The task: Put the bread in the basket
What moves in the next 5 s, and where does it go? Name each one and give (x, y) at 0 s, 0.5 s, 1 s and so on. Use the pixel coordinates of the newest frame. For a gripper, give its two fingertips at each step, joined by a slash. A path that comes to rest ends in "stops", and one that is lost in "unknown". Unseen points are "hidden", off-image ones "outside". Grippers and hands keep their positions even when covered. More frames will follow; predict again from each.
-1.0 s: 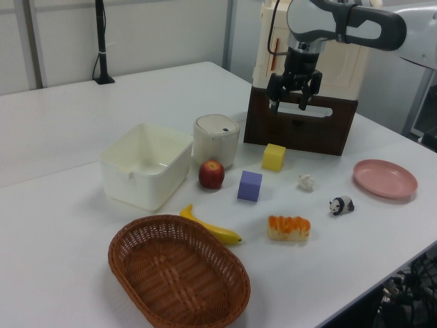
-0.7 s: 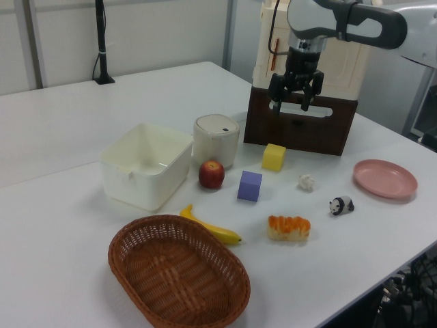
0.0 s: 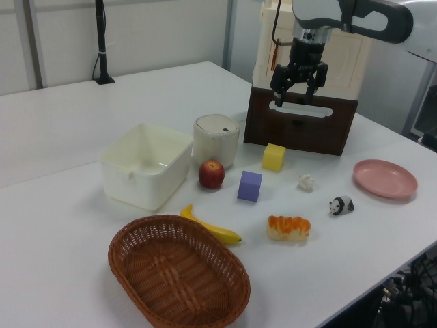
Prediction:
gripper: (306, 102)/(279, 106) (296, 106)/(270, 111) (300, 109)/(274, 116) (313, 109)/(287, 115) (314, 117)/(292, 125) (318, 123)/(304, 134) (316, 144)/(306, 159) (311, 178)/(311, 199) (301, 206)/(307, 227) (284, 203)/(288, 225) (284, 206)/(289, 228)

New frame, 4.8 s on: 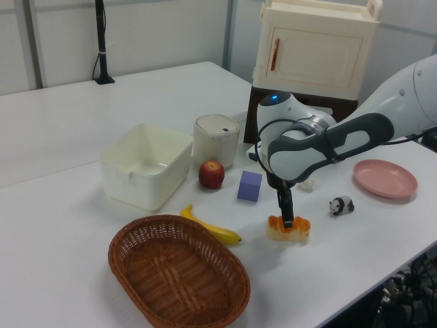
bread roll: (288, 228) (288, 228) (289, 229) (288, 228) (272, 198) (243, 189) (211, 213) (202, 233) (196, 249) (177, 268) (168, 273)
gripper: (284, 203)/(288, 225) (286, 209)/(290, 230) (284, 218)/(288, 239) (285, 229)/(286, 235) (270, 202)/(270, 205) (243, 183)/(241, 185) (210, 208)/(208, 210) (191, 245)/(187, 250) (201, 231)/(178, 254) (203, 226)/(179, 249) (253, 159)/(227, 173)

